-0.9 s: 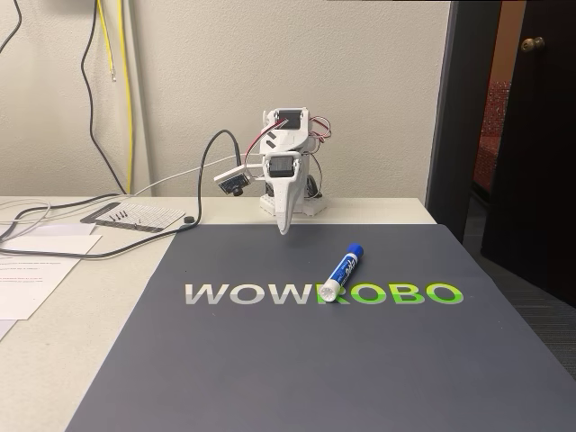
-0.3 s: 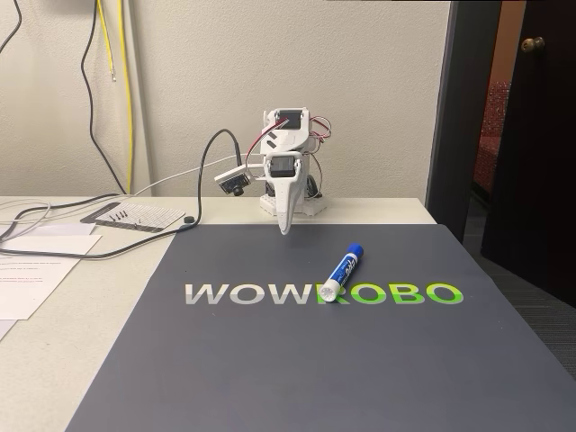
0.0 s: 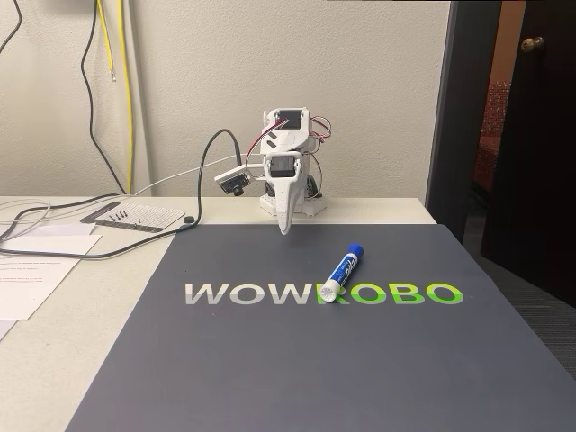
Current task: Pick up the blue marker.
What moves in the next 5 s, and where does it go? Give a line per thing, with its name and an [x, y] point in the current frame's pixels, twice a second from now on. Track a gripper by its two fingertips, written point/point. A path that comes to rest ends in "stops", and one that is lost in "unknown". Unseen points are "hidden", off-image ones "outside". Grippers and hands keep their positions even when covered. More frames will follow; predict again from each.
gripper: [283, 233]/[283, 233] [283, 233]/[283, 233] [283, 233]/[283, 233] [283, 233]/[283, 233] [287, 233]/[287, 233] [291, 202]/[291, 202] [300, 174]/[301, 174] [307, 205]/[325, 205] [327, 242]/[351, 243] [323, 269]/[350, 270] [319, 284]/[346, 286]

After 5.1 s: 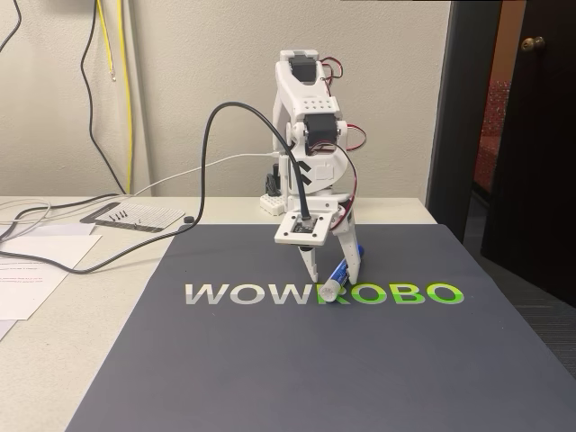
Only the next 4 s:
blue marker: [342, 273] [332, 243] [322, 213] [317, 166] [314, 114] [308, 124] [308, 148] [306, 164] [305, 167]
gripper: [320, 284]/[346, 286] [322, 283]/[324, 283] [323, 253]/[324, 254] [322, 175]/[324, 175] [317, 139]/[318, 139] [310, 151]/[310, 151] [311, 181]/[311, 181] [309, 195]/[309, 194] [309, 197]/[309, 197]

